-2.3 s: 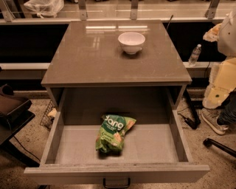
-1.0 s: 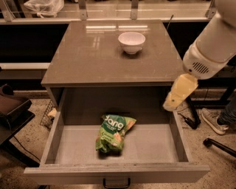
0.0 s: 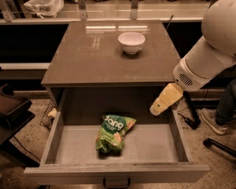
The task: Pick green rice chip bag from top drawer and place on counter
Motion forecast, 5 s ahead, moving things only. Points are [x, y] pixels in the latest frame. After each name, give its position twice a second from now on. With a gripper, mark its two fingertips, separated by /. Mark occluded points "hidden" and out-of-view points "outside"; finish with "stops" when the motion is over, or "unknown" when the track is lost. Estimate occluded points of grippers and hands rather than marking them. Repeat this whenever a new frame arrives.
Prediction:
green rice chip bag: [114, 134] [114, 134] [114, 134] [114, 134] [114, 134] [114, 134] [114, 134] [114, 134] [114, 134] [114, 134] [126, 124]
robot gripper with yellow fingers: [153, 112]/[183, 86] [137, 117]/[172, 99] [121, 121]/[161, 112] [106, 124]/[150, 122] [102, 124]/[146, 124] [99, 129]/[142, 129] [98, 133]/[133, 133] [100, 136]/[124, 136] [101, 136]/[122, 136] [103, 135]/[121, 136] [114, 126]/[133, 126]

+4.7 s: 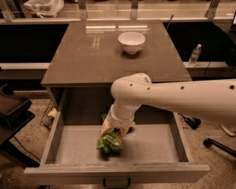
green rice chip bag: [115, 133] [128, 120] [135, 106] [116, 89] [97, 72] [83, 58] [79, 50] [77, 45] [77, 41] [76, 41] [75, 48]
robot gripper with yellow fingers: [103, 135]/[121, 135] [117, 122]/[136, 121] [126, 109]/[146, 106] [108, 94]/[129, 88] [91, 78]/[112, 71] [79, 65]/[100, 57] [75, 57]/[95, 50] [74, 50]/[92, 44] [74, 45]/[91, 40] [73, 46]/[89, 41] [70, 47]/[87, 43]

